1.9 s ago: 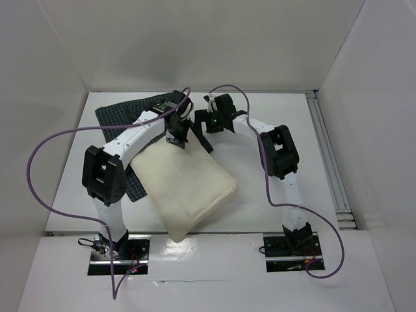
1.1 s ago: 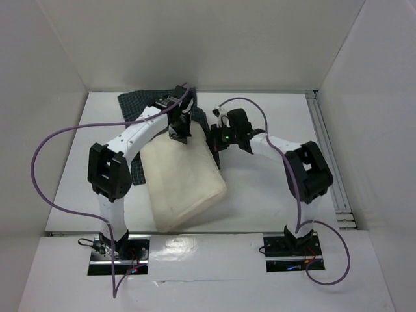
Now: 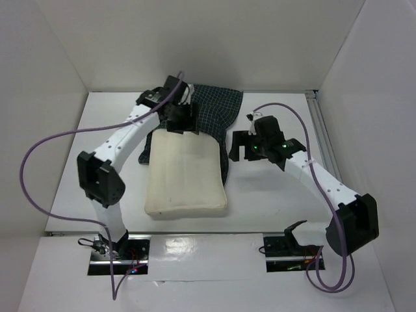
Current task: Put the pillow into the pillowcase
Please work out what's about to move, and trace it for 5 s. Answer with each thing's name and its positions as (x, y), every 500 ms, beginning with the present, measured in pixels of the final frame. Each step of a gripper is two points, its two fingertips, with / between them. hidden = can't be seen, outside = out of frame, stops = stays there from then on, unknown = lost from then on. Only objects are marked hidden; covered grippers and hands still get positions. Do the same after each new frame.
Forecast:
cream pillow: (186, 169) (190, 168) (219, 167) (233, 166) (231, 166) (228, 139) (220, 139) (220, 149) (220, 154) stops
dark checked pillowcase: (198, 127) (195, 127) (201, 127) (203, 127) (203, 127) (178, 129) (156, 138) (148, 146) (148, 150) stops
robot's left gripper: (183, 132)/(198, 133) (143, 139)/(158, 133) (158, 173)/(173, 166) (179, 177)/(192, 173) (190, 178)/(190, 178) (204, 167)/(204, 167) (200, 188)/(200, 188) (208, 185)/(208, 185) (184, 150)/(190, 150) (174, 134)/(191, 135) (177, 138)/(177, 138)
robot's right gripper: (229, 156)/(249, 155) (217, 174)/(217, 174) (221, 150)/(242, 147) (209, 163)/(229, 155) (208, 170)/(217, 166) (209, 127)/(209, 127) (208, 149)/(208, 149) (210, 143)/(210, 143) (238, 127)/(258, 131) (248, 140)/(266, 149) (242, 147)/(259, 154)

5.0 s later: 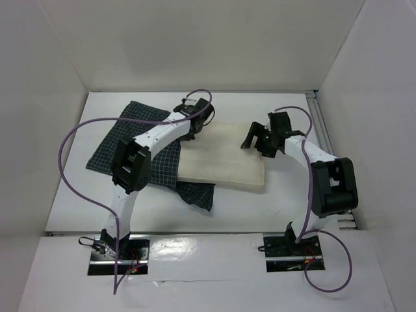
cream pillow: (219, 154) (219, 141) (212, 144) (199, 166) (201, 164) (201, 159) (204, 126) (209, 153) (211, 167) (195, 175) (182, 181)
dark checked pillowcase: (149, 151) (160, 149) (159, 149) (142, 151) (140, 150) (138, 148) (146, 139) (152, 147) (153, 150) (146, 148) (142, 147)
robot's left gripper: (177, 138)/(177, 138) (192, 135)/(192, 135) (196, 136)/(196, 136) (153, 141)/(172, 136) (156, 207)/(172, 196) (172, 199)/(172, 199) (200, 155)/(200, 155) (191, 198)/(204, 194) (183, 173)/(200, 171) (193, 156)/(212, 155) (165, 152)/(184, 150)
robot's right gripper: (242, 147)/(258, 154) (232, 145)/(232, 145) (228, 156)/(228, 156) (222, 154)/(243, 152) (198, 174)/(217, 161) (202, 182)/(202, 181) (201, 123)/(201, 123) (205, 182)/(206, 181) (243, 139)/(263, 142) (238, 168)/(238, 168) (213, 178)/(232, 174)

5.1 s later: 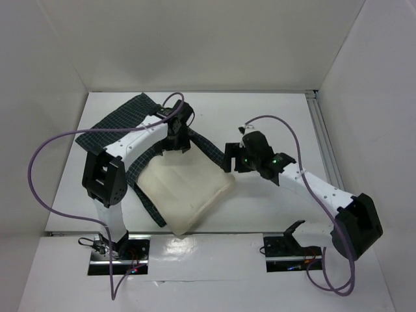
cream pillow: (180, 183) (180, 183) (180, 182) (179, 178) (183, 164) (191, 164) (193, 165) (194, 165) (208, 163) (210, 159) (205, 142)
dark checked pillowcase: (141, 146) (141, 146) (142, 146) (163, 140) (203, 137) (202, 138) (200, 138) (200, 138) (202, 140) (202, 139) (196, 136)
robot's left gripper: (163, 154)/(182, 151) (178, 154)/(198, 152) (188, 155)/(188, 155) (189, 154)/(189, 154) (199, 150)/(199, 150) (198, 164)/(212, 164) (132, 172)/(147, 161) (138, 182)/(149, 169) (159, 184)/(174, 176) (178, 184)/(178, 184) (178, 171)/(178, 171)
robot's right gripper: (220, 167)/(238, 165) (210, 144)/(228, 143) (205, 145)/(206, 145) (214, 153)/(214, 153) (220, 180)/(220, 180) (228, 169)/(243, 167) (167, 168)/(187, 159) (169, 160)/(169, 160) (190, 158)/(190, 158) (185, 160)/(185, 160) (177, 128)/(177, 128)

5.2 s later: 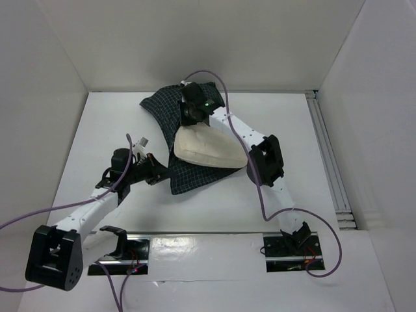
cream pillow: (204, 132) (197, 144) (190, 147) (177, 150) (178, 148) (185, 144) (206, 141) (218, 144) (222, 146) (236, 152) (241, 160)
dark checked pillowcase: (192, 135) (191, 137) (188, 138) (183, 140) (183, 140) (191, 141) (213, 143) (226, 144) (228, 146) (236, 153) (242, 162)
robot's left gripper: (176, 174)/(176, 174) (149, 177)/(163, 168) (160, 154)/(175, 149) (179, 165)/(200, 168) (182, 166)/(195, 169) (191, 159)/(191, 159) (214, 152)/(214, 152) (190, 153)/(209, 151) (127, 152)/(144, 141) (156, 171)/(173, 166) (192, 193)/(207, 192)
robot's right gripper: (182, 123)/(182, 123) (188, 145)/(207, 143) (230, 153)/(231, 153) (218, 155)/(236, 154) (210, 171)/(215, 171) (206, 175)/(206, 175) (222, 187)/(222, 187) (219, 173)/(239, 169) (175, 150)/(187, 146) (221, 170)/(221, 170) (225, 173)/(225, 173)

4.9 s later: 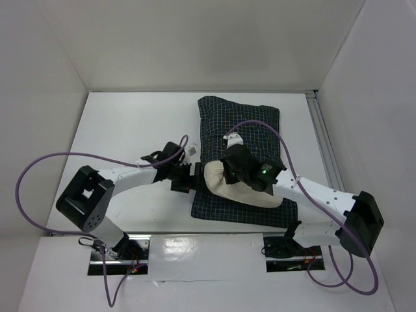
cream pillow: (241, 160) (241, 160) (234, 154) (183, 139) (167, 151) (169, 151) (169, 151) (164, 142) (155, 128) (151, 127) (149, 129)
dark checked pillowcase: (242, 162) (242, 162) (234, 163) (180, 153) (159, 155) (160, 155) (160, 155) (157, 150) (148, 139) stops
robot's left gripper: (189, 191)/(204, 190) (205, 195)/(205, 195) (199, 200)/(199, 200) (193, 200)/(193, 200) (186, 196)/(200, 196) (202, 139)/(224, 140) (197, 153)/(215, 157) (192, 139)/(192, 139) (183, 123)/(183, 123) (176, 118)/(176, 118) (174, 121)/(174, 121)
robot's right gripper: (225, 173)/(225, 173) (224, 173)/(224, 173) (223, 164)/(223, 164) (186, 142)/(186, 142) (186, 162)/(201, 151) (240, 151)/(259, 154) (247, 163)/(267, 170) (230, 158)/(248, 162) (187, 140)/(202, 141) (174, 135)/(187, 137) (185, 137)/(185, 137)

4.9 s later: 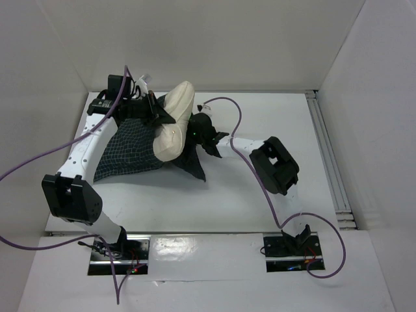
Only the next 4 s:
cream pillow: (150, 129) (144, 133) (144, 137) (138, 145) (134, 143) (133, 141) (134, 143) (143, 144) (144, 145)
dark checked pillowcase: (144, 140) (149, 146) (148, 149) (141, 154) (138, 153) (137, 150) (139, 149) (144, 145) (142, 144)
robot's left gripper: (174, 121)/(174, 121) (170, 129)/(170, 129) (172, 139)/(172, 139) (172, 157)/(172, 157) (166, 147)/(166, 147) (164, 144)/(164, 144) (163, 149)/(163, 149) (176, 157)/(176, 157) (176, 163)/(176, 163)
robot's right gripper: (182, 135)/(182, 135) (194, 138)/(194, 138) (214, 134)/(214, 134) (200, 116)/(205, 118) (179, 154)/(197, 154) (185, 146)/(187, 146) (205, 138)/(205, 138) (200, 127)/(200, 127) (189, 132)/(189, 132)

